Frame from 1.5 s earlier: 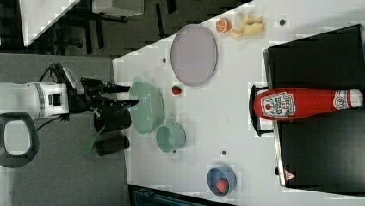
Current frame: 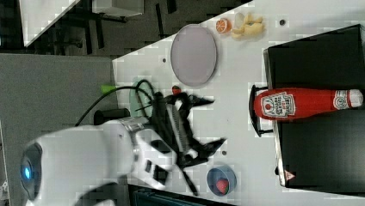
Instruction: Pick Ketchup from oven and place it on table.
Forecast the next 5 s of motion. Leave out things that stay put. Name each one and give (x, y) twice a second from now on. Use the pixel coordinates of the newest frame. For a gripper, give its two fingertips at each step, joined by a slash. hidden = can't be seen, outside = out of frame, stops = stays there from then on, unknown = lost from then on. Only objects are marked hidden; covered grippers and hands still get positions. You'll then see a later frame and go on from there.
red plush ketchup bottle: (305, 103) (305, 103) (306, 98) (271, 90) (191, 78) (135, 74) (178, 99) (211, 108) (219, 112) (227, 116) (229, 117)
black robot gripper: (214, 101)/(226, 139) (272, 90)/(280, 133) (276, 88)/(284, 123) (246, 84)/(256, 112) (173, 78)/(188, 102) (123, 79)/(141, 98) (167, 101)/(180, 118) (193, 106)/(205, 123) (175, 99)/(187, 118) (157, 92)/(168, 113) (142, 91)/(154, 114)

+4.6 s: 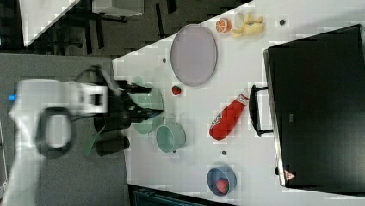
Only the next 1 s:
black robot gripper: (152, 90)/(163, 112) (139, 92)/(150, 115) (127, 94)/(138, 118)

